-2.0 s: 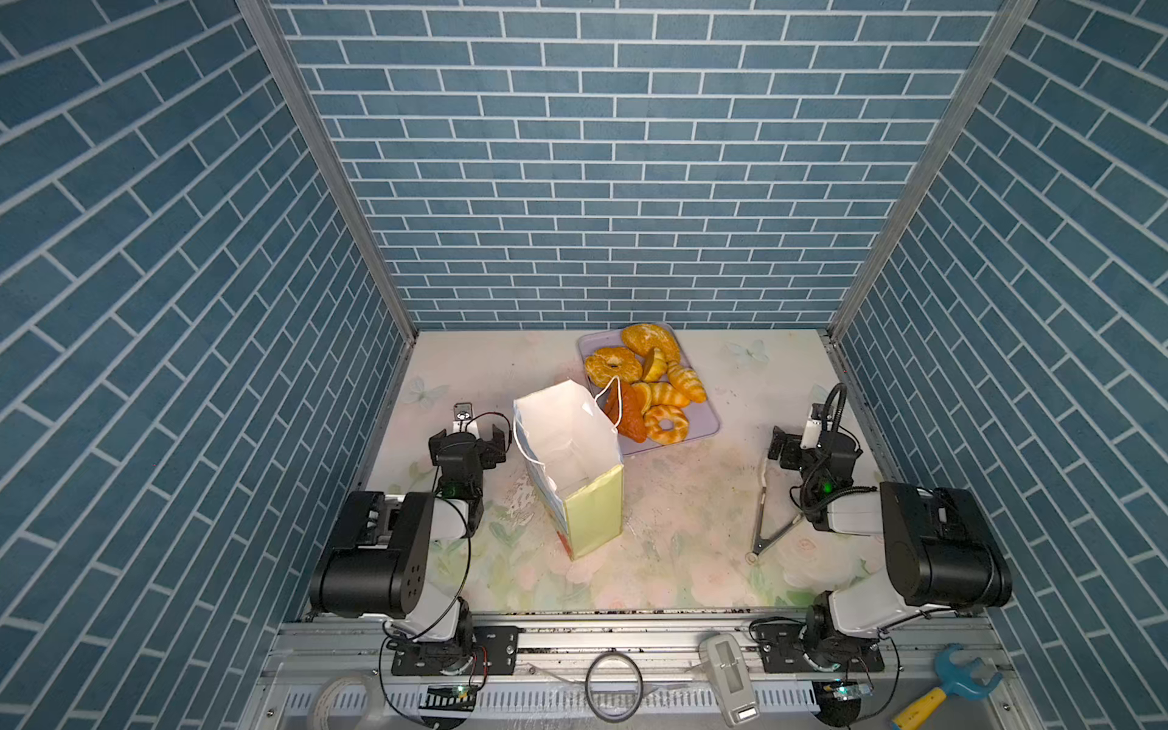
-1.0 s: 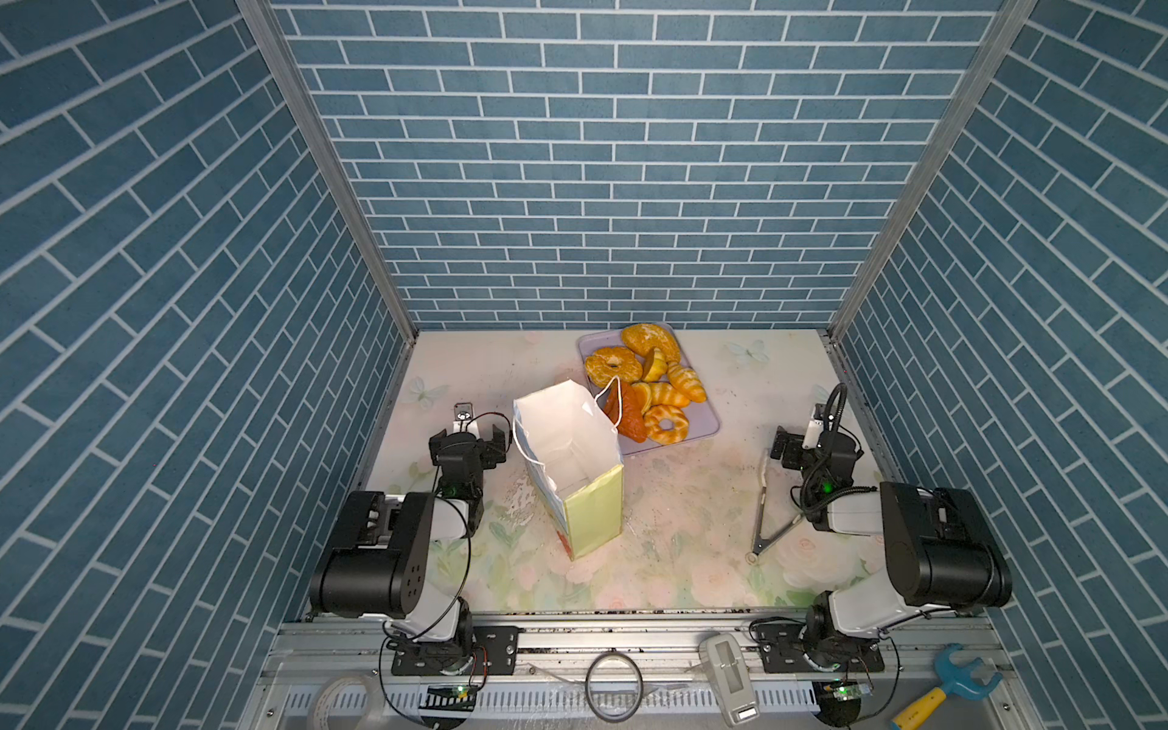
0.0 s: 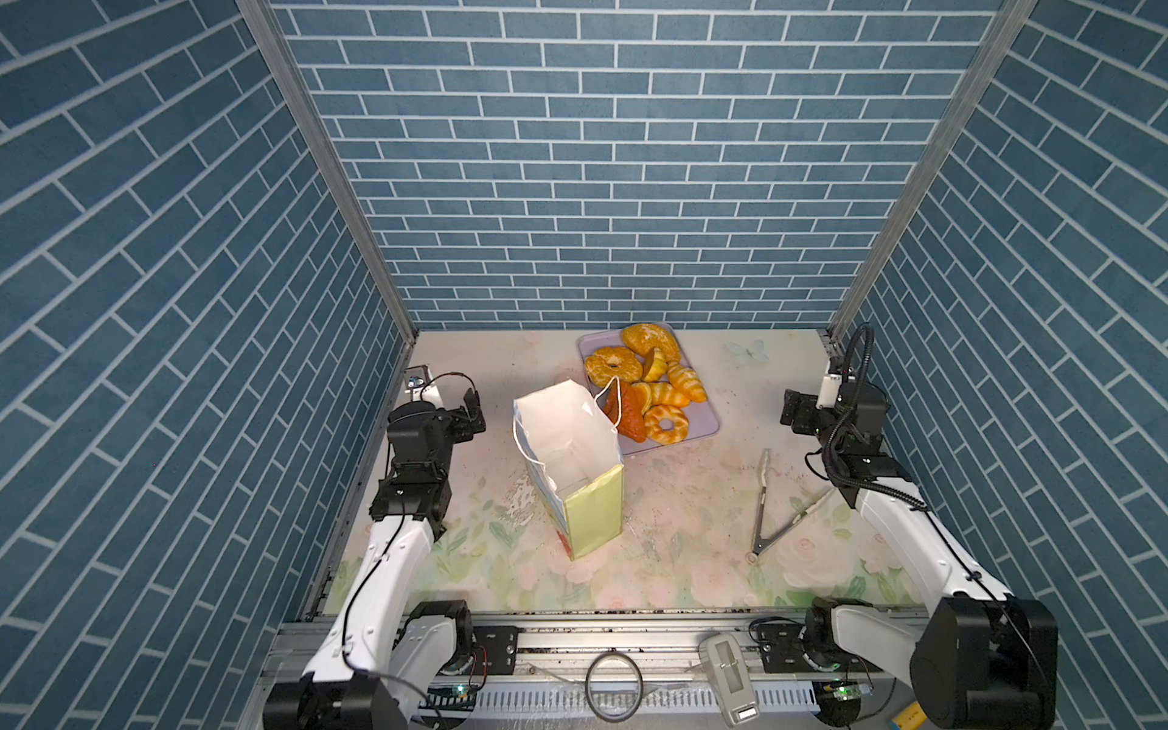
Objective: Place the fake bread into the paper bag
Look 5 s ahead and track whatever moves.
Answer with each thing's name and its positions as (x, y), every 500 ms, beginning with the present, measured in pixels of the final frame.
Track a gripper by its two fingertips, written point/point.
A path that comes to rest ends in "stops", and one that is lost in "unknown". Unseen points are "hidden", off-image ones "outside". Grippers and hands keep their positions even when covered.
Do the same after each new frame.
paper bag: (569, 467) (569, 467) (569, 467) (569, 467) (576, 464) (564, 448) (563, 438) stops
robot's left gripper: (419, 402)/(470, 392) (432, 379)/(476, 368) (497, 399)/(531, 391) (524, 417)/(536, 413) (527, 400)/(527, 400) (502, 381)/(502, 381) (491, 376)/(491, 376) (479, 385)/(484, 383) (462, 387)/(493, 375) (456, 393)/(491, 385) (458, 397)/(494, 390)
robot's right gripper: (786, 393)/(829, 398) (729, 378)/(765, 374) (665, 388)/(695, 375) (630, 406)/(653, 386) (605, 400)/(623, 384) (599, 375)/(610, 366) (583, 353)/(592, 347) (603, 334)/(627, 321) (696, 369)/(728, 363) (754, 463)/(798, 474) (752, 498)/(798, 522)

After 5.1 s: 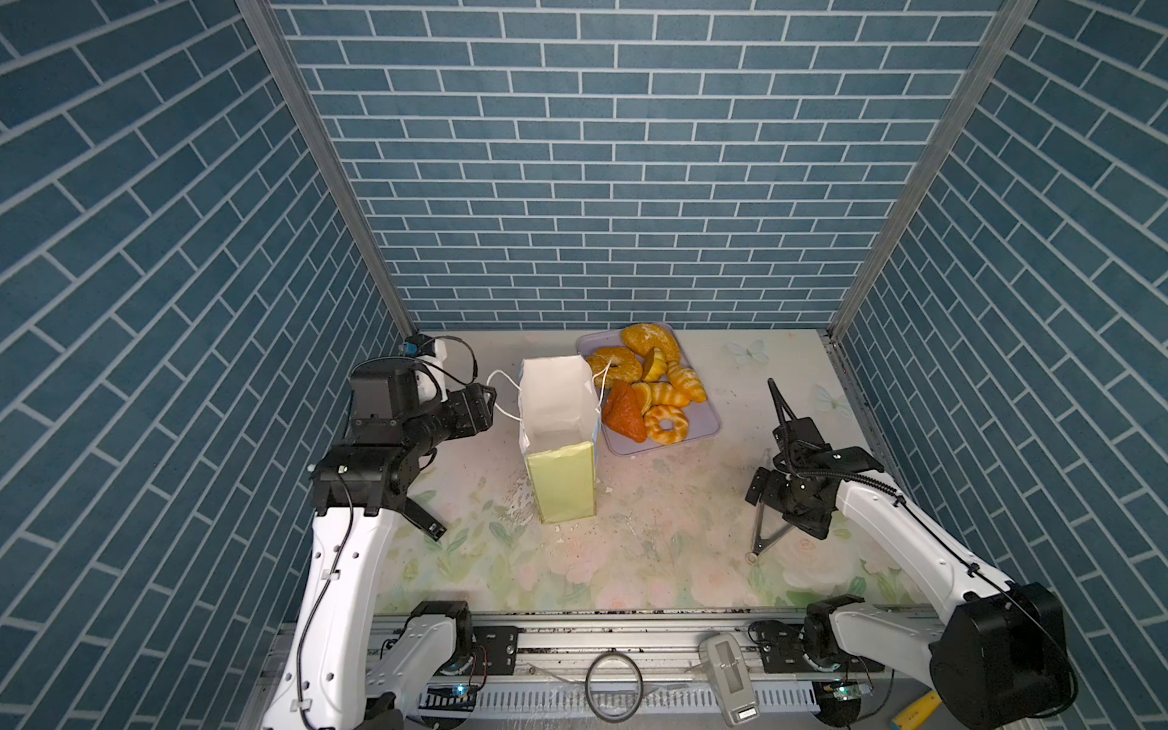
metal tongs with white tips: (779, 506) (779, 506) (779, 506) (770, 487) (763, 466) stops
robot's right gripper: (753, 500)/(799, 525) (756, 508)/(797, 535) (759, 513)/(791, 534) (757, 497)/(782, 506) (751, 480)/(775, 482) (751, 483)/(787, 487) stops

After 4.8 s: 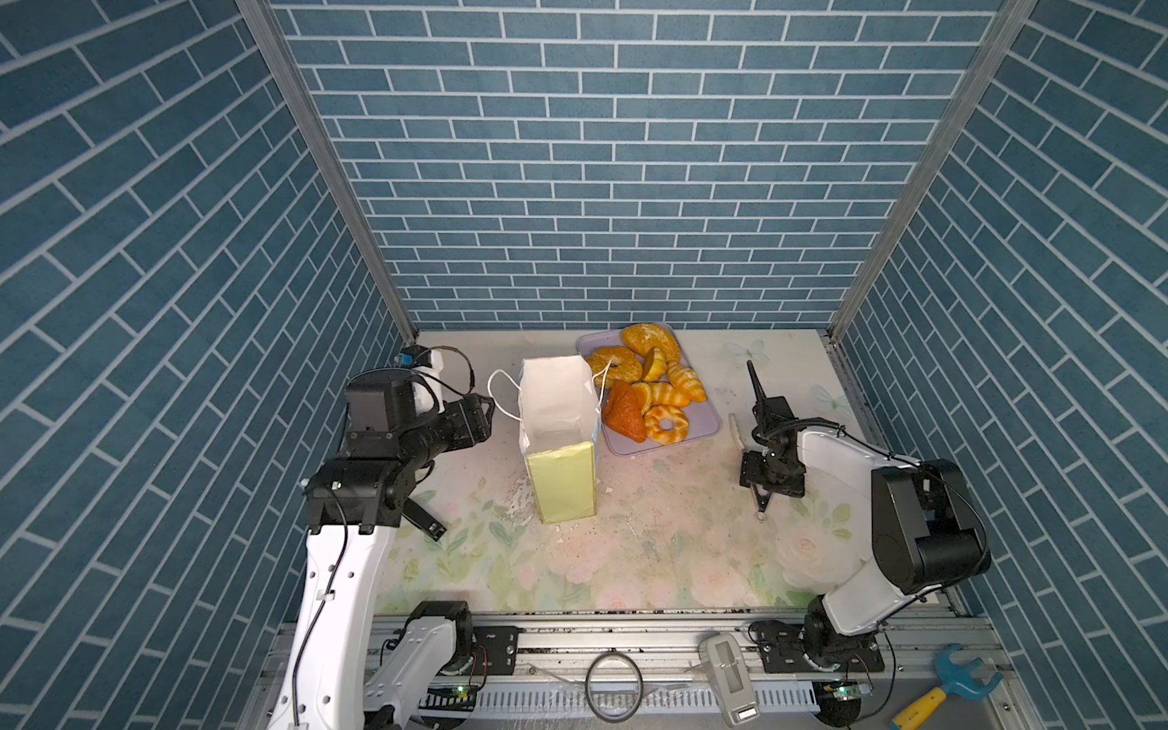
metal tongs with white tips: (759, 464) (758, 462) (765, 460) (776, 451) (775, 435) (723, 424) (672, 420) (649, 416) (644, 412) (645, 410) (656, 403)
robot's left gripper: (456, 410)/(493, 402) (456, 411)/(492, 402) (456, 412)/(492, 402) (457, 412)/(493, 402) (459, 412)/(495, 403) (458, 404)/(494, 395) (462, 395)/(497, 386) (471, 391)/(505, 382) (481, 389)/(514, 383) stops
robot's right gripper: (746, 484)/(781, 491) (744, 480)/(776, 488) (752, 484)/(777, 489) (764, 464)/(790, 467) (773, 451)/(801, 451) (718, 425)/(742, 419) (664, 432)/(684, 422) (643, 426)/(661, 415) (642, 429)/(658, 420) (644, 427)/(656, 421) (654, 421)/(665, 416)

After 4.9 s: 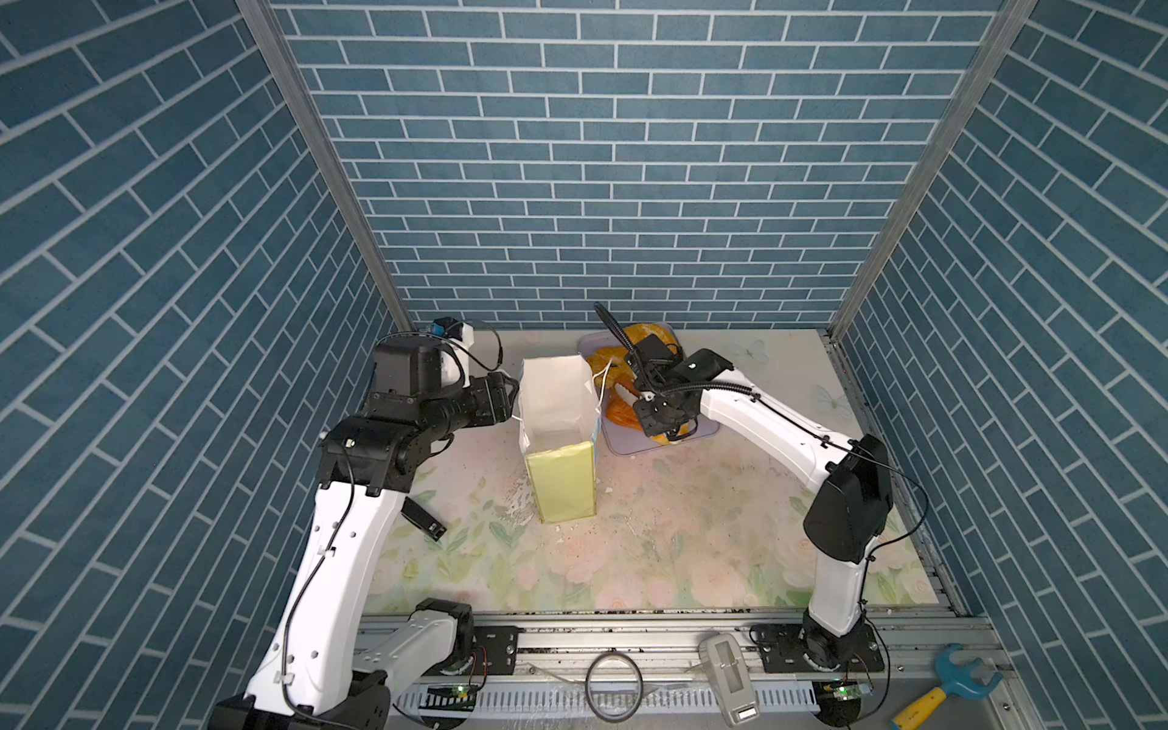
metal tongs with white tips: (653, 405) (666, 396) (673, 380) (669, 352) (650, 332) (603, 333) (573, 359) (571, 384) (571, 391) (590, 363) (662, 347)
triangular reddish-orange bread: (624, 403) (635, 392) (639, 370) (634, 342) (616, 320) (558, 318) (530, 347) (534, 376) hidden hidden hidden
robot's left gripper: (483, 389)/(517, 385) (493, 392)/(524, 389) (503, 385)/(512, 383) (489, 391)/(489, 391) stops
robot's right gripper: (651, 423)/(662, 418) (663, 415)/(675, 410) (670, 397)/(682, 393) (670, 368)/(682, 363) (660, 358)/(672, 352) (622, 347)/(634, 338) (593, 385)/(604, 374) (591, 412)/(602, 401) (584, 423)/(601, 406) (588, 391)/(607, 373) (671, 369)/(691, 359)

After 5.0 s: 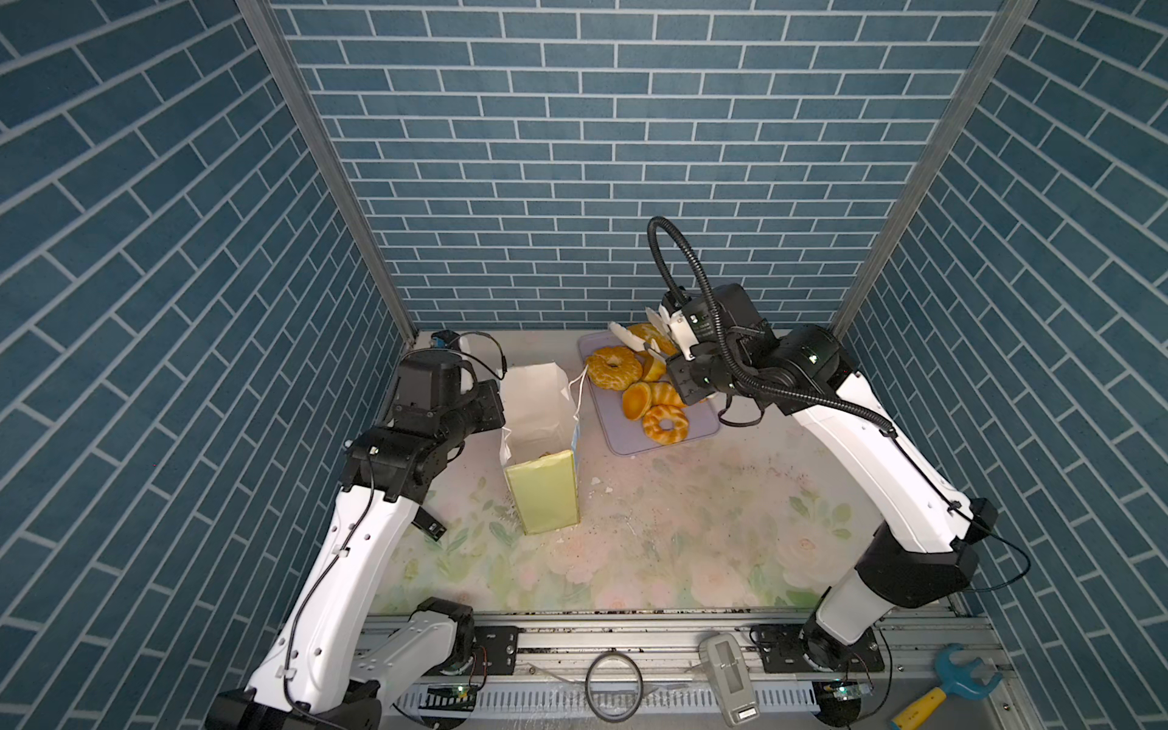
metal tongs with white tips: (662, 347) (667, 389) (661, 400) (672, 388) (690, 372) (645, 337) (597, 361) (577, 392) (570, 396) (615, 356) (679, 347)
round yellow tart bread: (637, 398) (637, 398) (634, 397) (641, 378) (652, 354) (598, 309) (548, 339) (531, 376) (539, 438) stops
robot's left gripper: (491, 392)/(491, 392) (491, 395)/(491, 395) (489, 397)/(489, 397) (490, 397)/(490, 397) (487, 399)/(490, 398) (460, 404)/(488, 398) (446, 406)/(479, 400) (460, 406)/(491, 401) (472, 408)/(493, 405) stops
robot's right gripper: (671, 369)/(691, 359) (677, 408)/(695, 402) (660, 416)/(674, 411) (668, 409)/(679, 405) (690, 389)/(701, 385) (665, 347)/(677, 341) (600, 390)/(610, 379) (591, 409)/(600, 398) (587, 414)/(602, 393) (602, 377)/(621, 358) (701, 360)/(724, 350)

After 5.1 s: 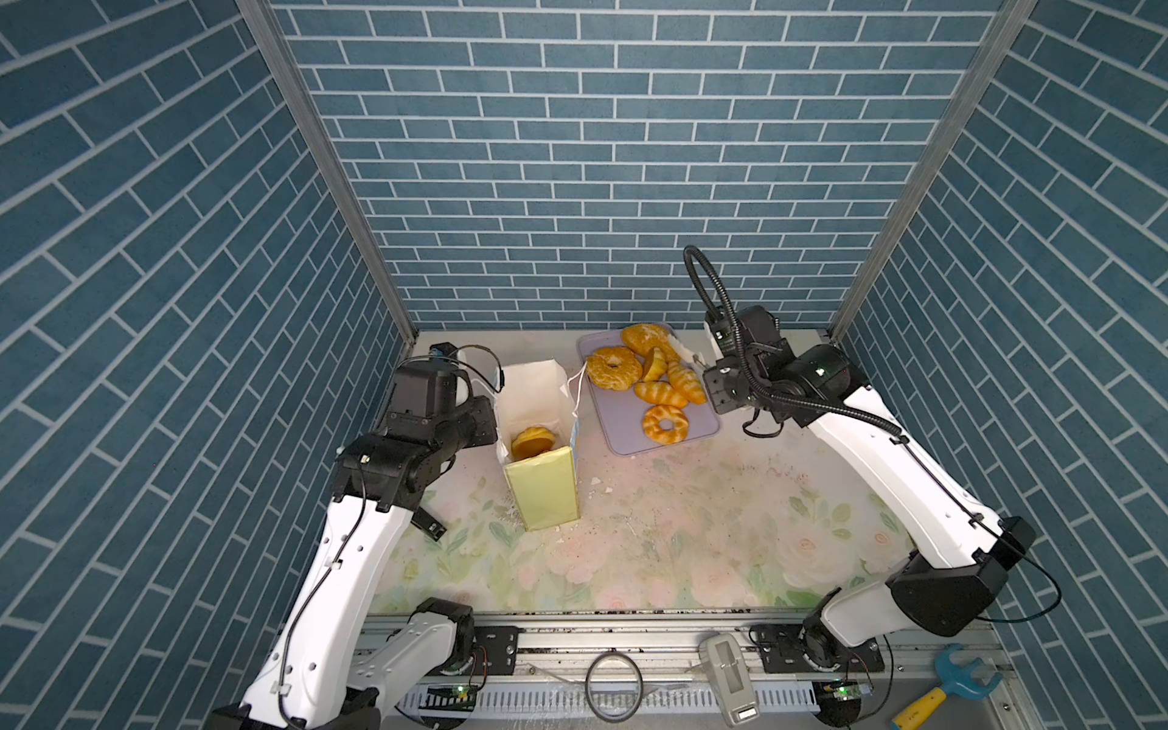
metal tongs with white tips: (704, 363) (701, 402) (696, 417) (695, 418) (699, 414) (696, 382) (650, 341) (581, 376) (576, 390) (580, 384) (677, 357)
twisted ring bread: (666, 423) (666, 423) (666, 423) (664, 422) (660, 409) (648, 363) (592, 316) (526, 363) (521, 376) (535, 425) (540, 442)
robot's right gripper: (712, 383)/(734, 375) (707, 429)/(726, 424) (696, 441)/(713, 436) (693, 441)/(708, 437) (694, 436)/(705, 434) (701, 402)/(713, 399) (658, 359)/(670, 352) (600, 396)/(609, 384) (595, 404)/(606, 386) (597, 398)/(609, 379) (705, 355)/(725, 341)

